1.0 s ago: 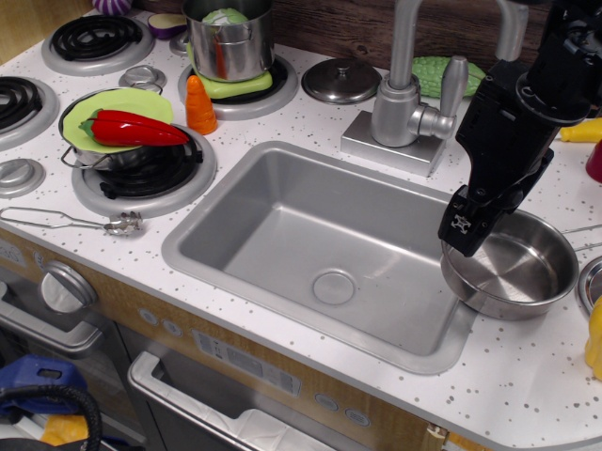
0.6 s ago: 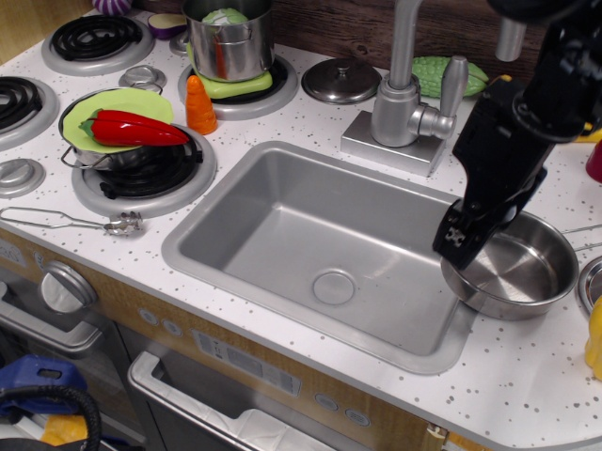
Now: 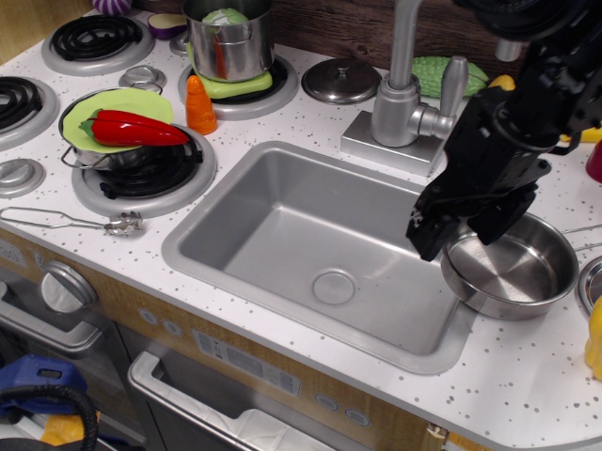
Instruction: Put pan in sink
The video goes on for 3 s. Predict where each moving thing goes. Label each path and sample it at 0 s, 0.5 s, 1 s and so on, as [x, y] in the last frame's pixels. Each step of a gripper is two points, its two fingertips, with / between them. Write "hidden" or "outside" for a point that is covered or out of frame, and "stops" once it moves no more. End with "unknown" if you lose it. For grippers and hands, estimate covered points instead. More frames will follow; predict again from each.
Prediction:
steel pan with wire handle: [511, 264] [511, 264] [514, 264] [474, 242] [388, 236] [341, 251] [315, 250]
black robot gripper: [427, 257]/[487, 242] [418, 286]/[473, 271] [441, 288]/[466, 277] [411, 269]/[433, 257] [323, 254]/[342, 242] [272, 267]/[292, 259] [247, 267]/[266, 261]

